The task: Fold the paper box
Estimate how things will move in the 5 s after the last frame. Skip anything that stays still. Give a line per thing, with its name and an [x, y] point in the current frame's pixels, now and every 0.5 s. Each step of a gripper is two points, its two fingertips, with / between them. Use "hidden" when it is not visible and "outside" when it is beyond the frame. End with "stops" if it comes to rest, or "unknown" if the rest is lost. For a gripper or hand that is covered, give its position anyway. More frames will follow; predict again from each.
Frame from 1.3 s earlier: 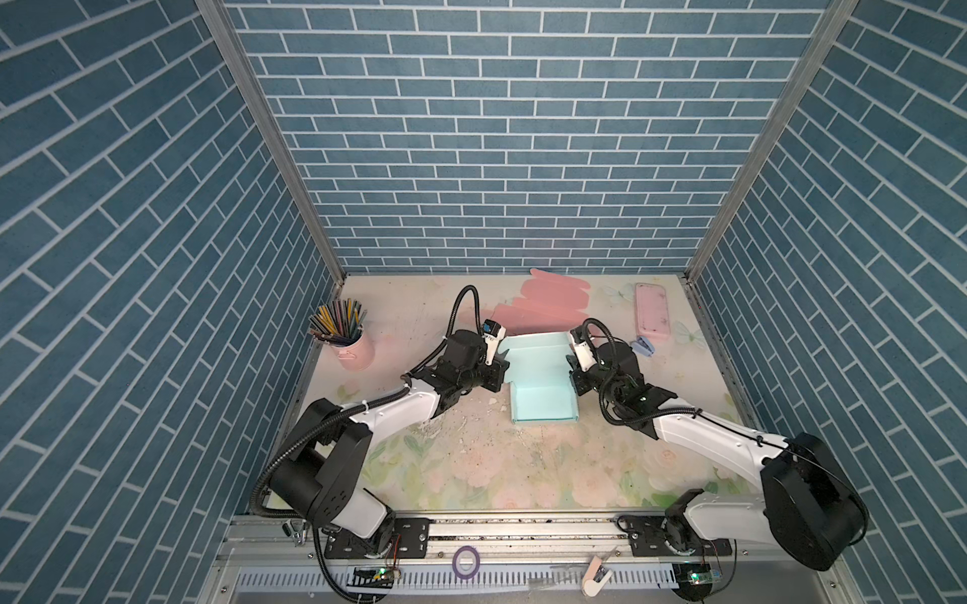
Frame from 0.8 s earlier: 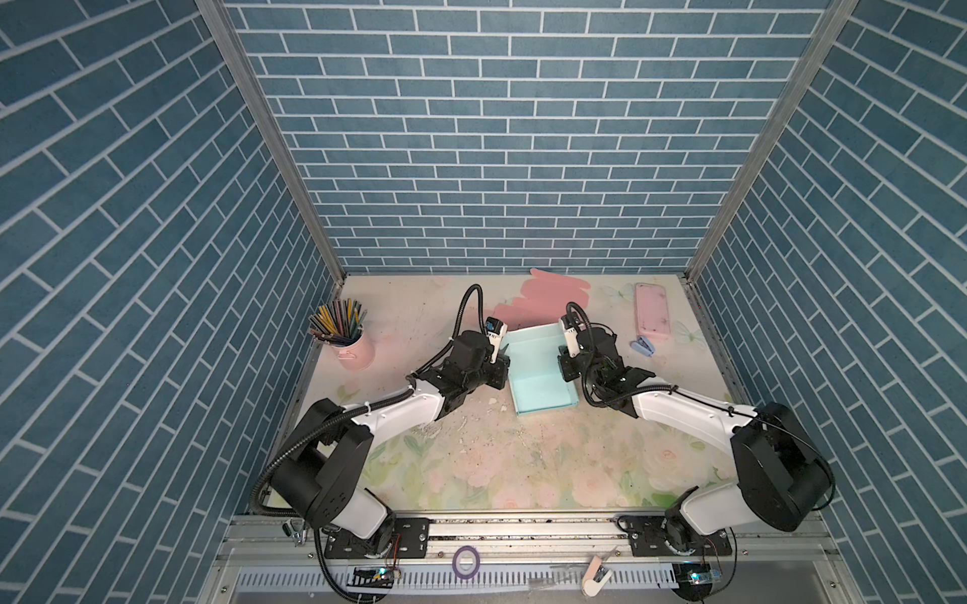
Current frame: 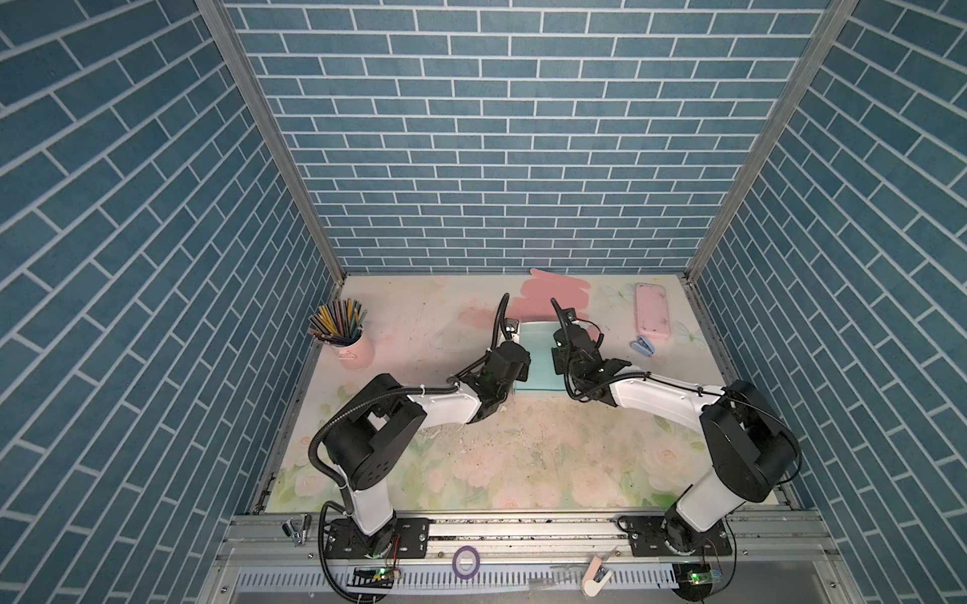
light blue paper box: [539, 356] [540, 364] [540, 371] [541, 377] [544, 376] [548, 380] [554, 382] stops
robot's left gripper: [517, 346]/[517, 346] [518, 353]/[518, 354] [515, 359]/[516, 359] [515, 369]/[516, 369] [515, 372]/[516, 372] [520, 374]/[520, 374] [525, 379]/[536, 383] [520, 396]/[544, 409] [529, 378]/[561, 397] [512, 372]/[539, 379] [516, 379]/[535, 383]
robot's right gripper: [561, 345]/[570, 343] [562, 352]/[571, 350] [562, 368]/[571, 366] [563, 379]/[572, 377] [581, 388]/[593, 386] [592, 337]/[609, 337] [569, 371]/[581, 371] [577, 384]/[588, 383] [580, 385]/[590, 385] [581, 386]/[591, 386] [586, 384]/[600, 386]

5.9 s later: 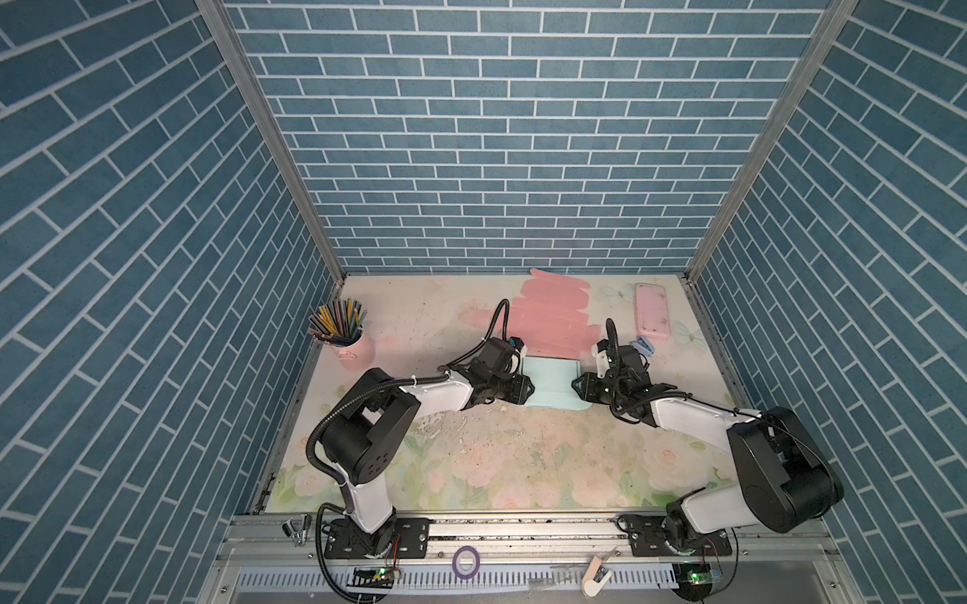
robot's left gripper: [519, 386]/[533, 390] [508, 384]/[528, 391] [514, 399]/[536, 407] [517, 402]/[540, 410] [522, 401]/[545, 408] [523, 404]/[541, 409] [523, 404]/[539, 409] [520, 401]/[537, 406] [528, 343]/[548, 349] [535, 347]/[553, 355] [536, 347]/[552, 355]
robot's right gripper: [572, 384]/[581, 386] [578, 379]/[588, 379] [573, 400]/[589, 400] [568, 402]/[586, 401] [562, 402]/[580, 402] [564, 404]/[582, 404] [563, 403]/[580, 403] [562, 398]/[580, 398] [563, 400]/[580, 400] [562, 397]/[578, 397] [565, 391]/[581, 390]

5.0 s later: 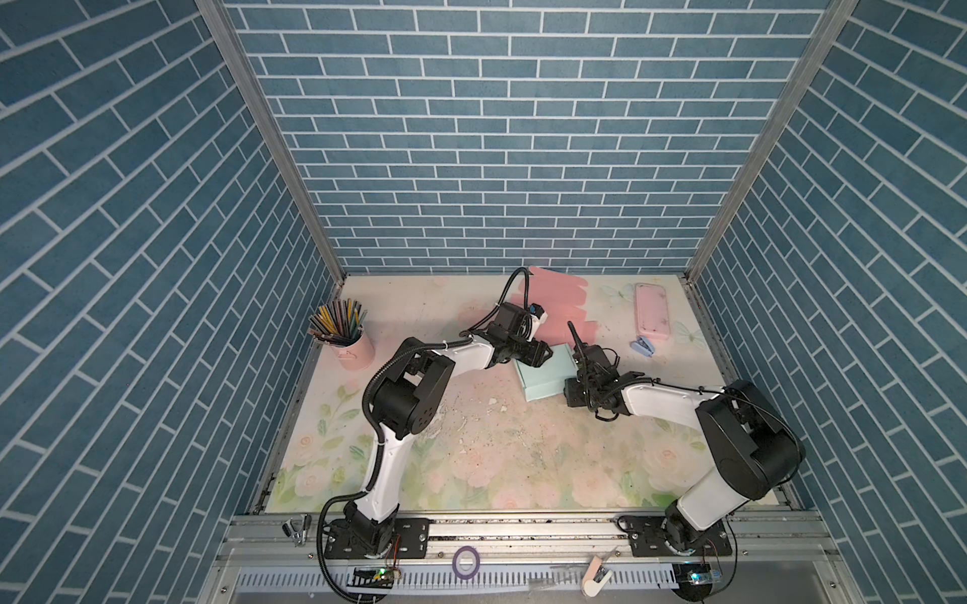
light blue paper box: [547, 371] [545, 376] [541, 381] [541, 387] [544, 392] [544, 393] [545, 393] [543, 395] stops
robot's left gripper: [536, 347]/[552, 355] [535, 361]/[550, 367] [531, 372]/[547, 376] [533, 369]/[549, 374] [527, 365]/[545, 369] [502, 386]/[523, 391] [510, 405]/[530, 409] [510, 398]/[529, 399] [493, 391]/[516, 392] [530, 446]/[532, 447] [555, 434]/[555, 434]
robot's right gripper: [565, 391]/[581, 390] [565, 395]/[581, 393] [557, 402]/[573, 399] [542, 416]/[558, 412] [528, 422]/[544, 417] [569, 376]/[587, 376] [562, 375]/[580, 377] [554, 399]/[571, 399] [558, 410]/[576, 409] [560, 351]/[572, 350] [552, 364]/[563, 363]

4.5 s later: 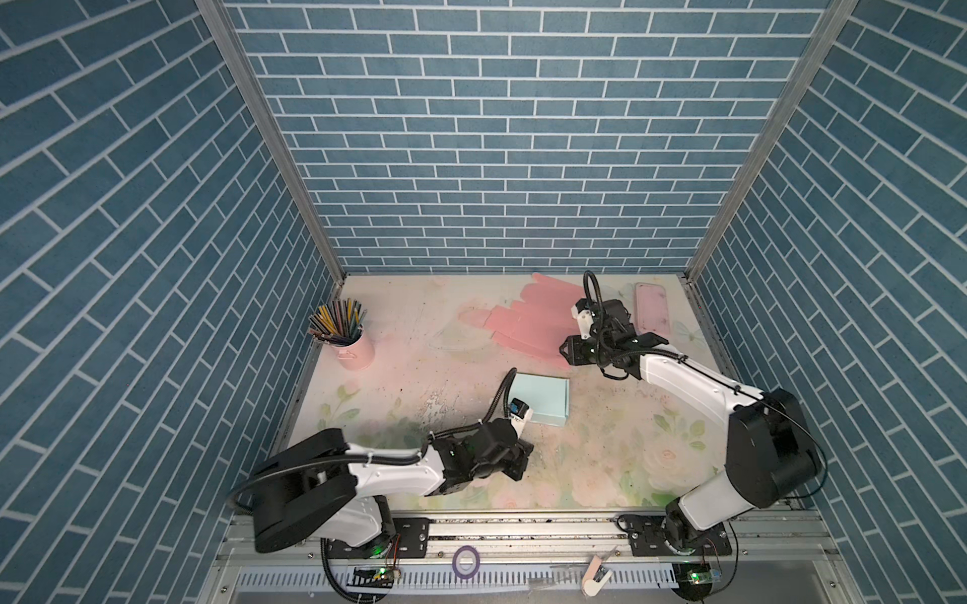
light blue paper box: [538, 399] [537, 398] [535, 397] [532, 397] [532, 398] [532, 399] [532, 399] [523, 393] [483, 369] [454, 355] [446, 354]
robot's left gripper: [530, 446]/[532, 447] [555, 434]/[555, 434] [553, 422]/[553, 423] [551, 422]/[553, 422] [537, 428]/[551, 434] [484, 389]/[510, 394] [497, 397]/[518, 400] [496, 391]/[511, 393] [457, 375]/[471, 373] [426, 353]/[440, 349] [418, 354]/[435, 349]
robot's right gripper: [560, 351]/[572, 350] [552, 364]/[563, 363] [547, 372]/[556, 370] [542, 372]/[552, 370] [552, 357]/[574, 352] [566, 401]/[591, 402] [552, 400]/[574, 402] [532, 396]/[554, 397] [489, 361]/[510, 361] [459, 354]/[479, 354] [451, 354]/[471, 353]

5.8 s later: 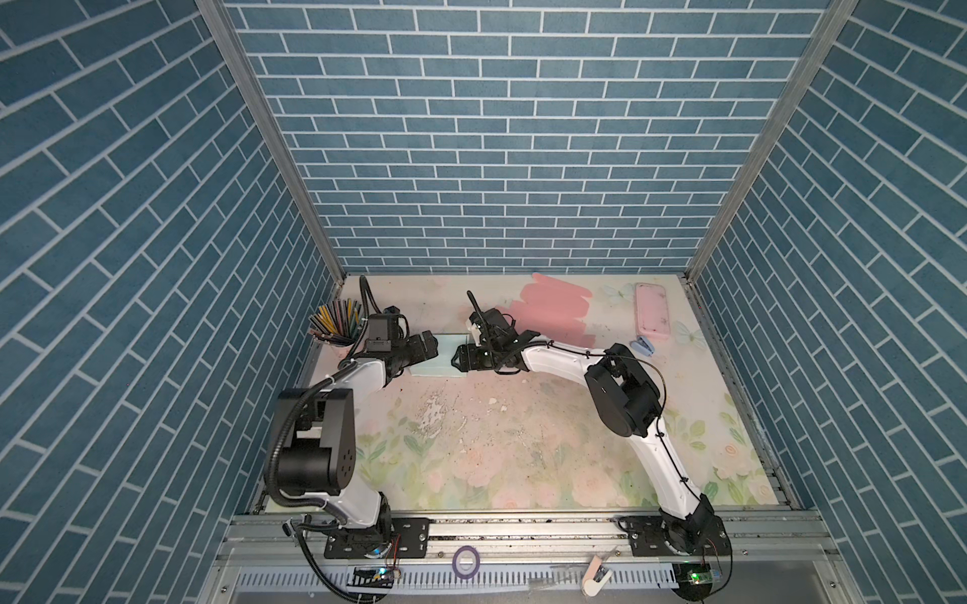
light blue paper box: [440, 355] [440, 355] [440, 355] [440, 355] [438, 333] [435, 328] stops
robot's left gripper: [406, 352]/[436, 342] [418, 376]/[449, 367] [441, 396]/[445, 395] [446, 376]/[446, 376] [445, 353]/[445, 353] [426, 351]/[427, 350] [415, 342]/[415, 342] [417, 345]/[420, 343] [478, 374]/[500, 374] [499, 382]/[530, 392] [500, 383]/[530, 393]
robot's right gripper: [451, 363]/[471, 361] [472, 352]/[494, 348] [508, 382]/[530, 376] [510, 375]/[532, 369] [510, 376]/[532, 370] [509, 375]/[531, 369] [508, 374]/[530, 367] [512, 373]/[534, 366] [588, 369]/[613, 375] [590, 356]/[604, 367] [584, 341]/[593, 350]

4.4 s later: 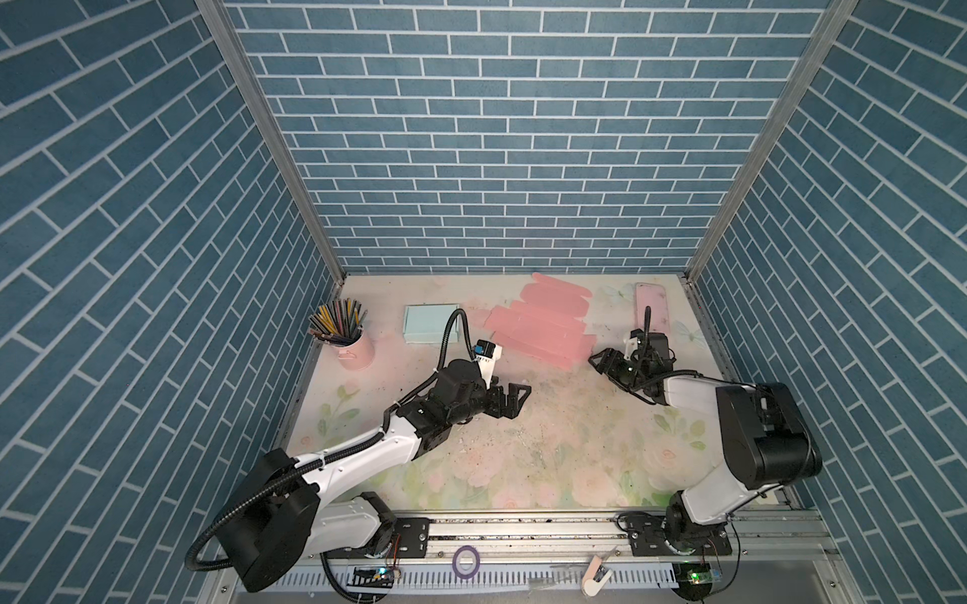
pink flat box blank: [542, 320] [542, 320] [542, 320] [542, 320] [542, 323] [542, 352] [541, 381] [541, 405] stops
robot's left gripper: [499, 380]/[530, 390] [500, 382]/[530, 392] [500, 384]/[530, 394] [495, 387]/[526, 397] [485, 388]/[517, 398] [478, 390]/[510, 399] [475, 390]/[507, 400] [481, 376]/[514, 386] [484, 385]/[515, 395] [469, 392]/[498, 398] [481, 406]/[487, 408]
robot's right gripper: [590, 359]/[605, 371] [584, 342]/[594, 351] [583, 341]/[589, 347] [584, 343]/[586, 345] [586, 346]/[586, 346] [590, 371]/[591, 371] [593, 404]/[593, 404] [593, 424]/[593, 424] [593, 422]/[597, 424] [590, 407]/[609, 412] [596, 417]/[614, 419]

